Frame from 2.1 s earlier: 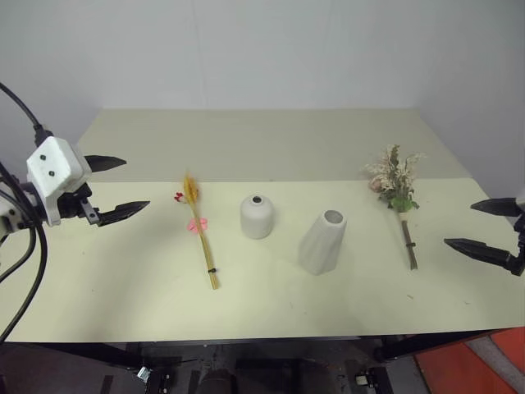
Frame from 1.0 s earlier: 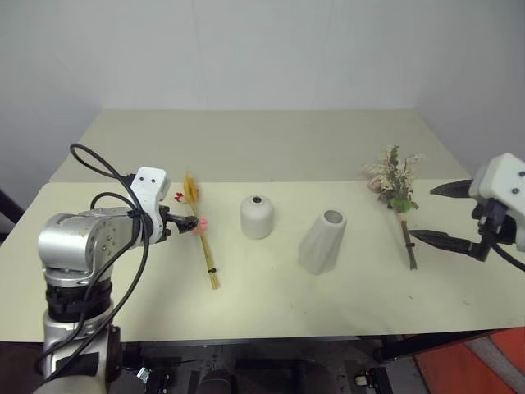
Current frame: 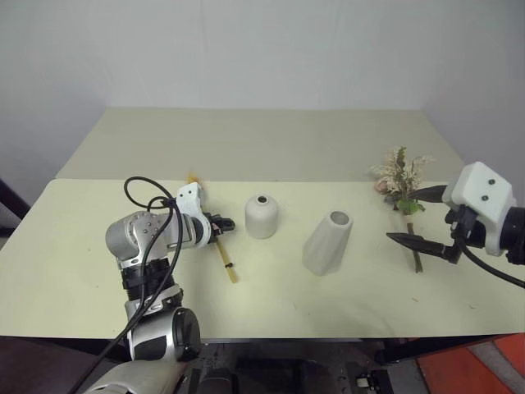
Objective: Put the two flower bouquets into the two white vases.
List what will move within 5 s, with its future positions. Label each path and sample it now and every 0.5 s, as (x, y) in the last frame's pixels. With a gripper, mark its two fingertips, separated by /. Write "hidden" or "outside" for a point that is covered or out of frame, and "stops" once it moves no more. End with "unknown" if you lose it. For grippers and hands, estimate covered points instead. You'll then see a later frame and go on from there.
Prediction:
yellow wheat bouquet with pink flowers: (210, 222) (201, 190) (189, 116) (237, 80) (250, 85) (255, 91) (264, 97) (268, 102) (269, 113) (277, 120) (278, 134)
left gripper: (232, 222)/(235, 227) (221, 202)/(223, 205) (211, 144)/(214, 148) (255, 113)/(258, 115) (266, 120)/(268, 122) (269, 131)/(270, 133) (273, 138)/(274, 141) (275, 145)/(276, 149) (276, 154)/(278, 157) (273, 160)/(277, 166) (244, 168)/(253, 189)
right gripper: (408, 195)/(386, 234) (409, 193)/(385, 232) (411, 193)/(386, 231) (421, 196)/(395, 235) (426, 200)/(399, 238) (430, 198)/(401, 235) (430, 198)/(401, 234) (428, 197)/(399, 233) stops

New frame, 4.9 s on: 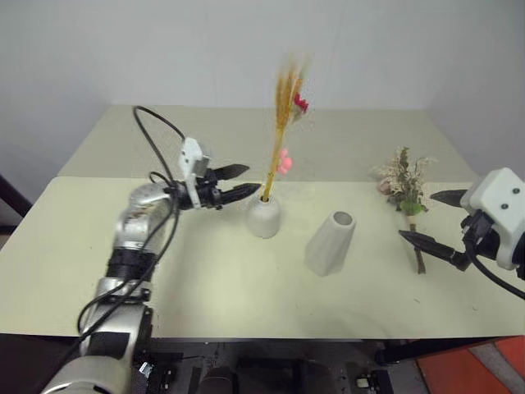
pink rose and white flower bouquet: (409, 199) (404, 198) (404, 196) (438, 146) (497, 66) (436, 68) (420, 78) (410, 87) (411, 87) (412, 86) (399, 93)
left gripper: (250, 167)/(262, 185) (219, 169)/(220, 203) (228, 166)/(231, 201) (230, 165)/(234, 200) (231, 163)/(235, 197) stops
right gripper: (429, 196)/(398, 231) (429, 204)/(399, 221) (407, 213)/(392, 220) (422, 168)/(416, 171) (460, 93)/(454, 94) (403, 101)/(394, 103) (382, 119)/(373, 121) (370, 134)/(361, 136) (373, 132)/(364, 134) (375, 130)/(366, 132) (365, 139)/(355, 142)

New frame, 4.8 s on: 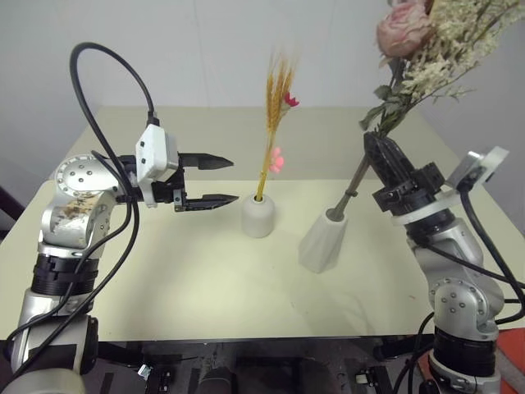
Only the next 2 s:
pink rose and white flower bouquet: (409, 87) (384, 102) (338, 123) (337, 152) (340, 158)
left gripper: (234, 164)/(239, 197) (234, 164)/(239, 196) (233, 161)/(239, 195) (230, 162)/(235, 195) (192, 159)/(200, 192)
right gripper: (373, 131)/(364, 134) (354, 151)/(342, 155) (348, 166)/(326, 179) (420, 189)/(390, 209) (507, 209)/(482, 235)

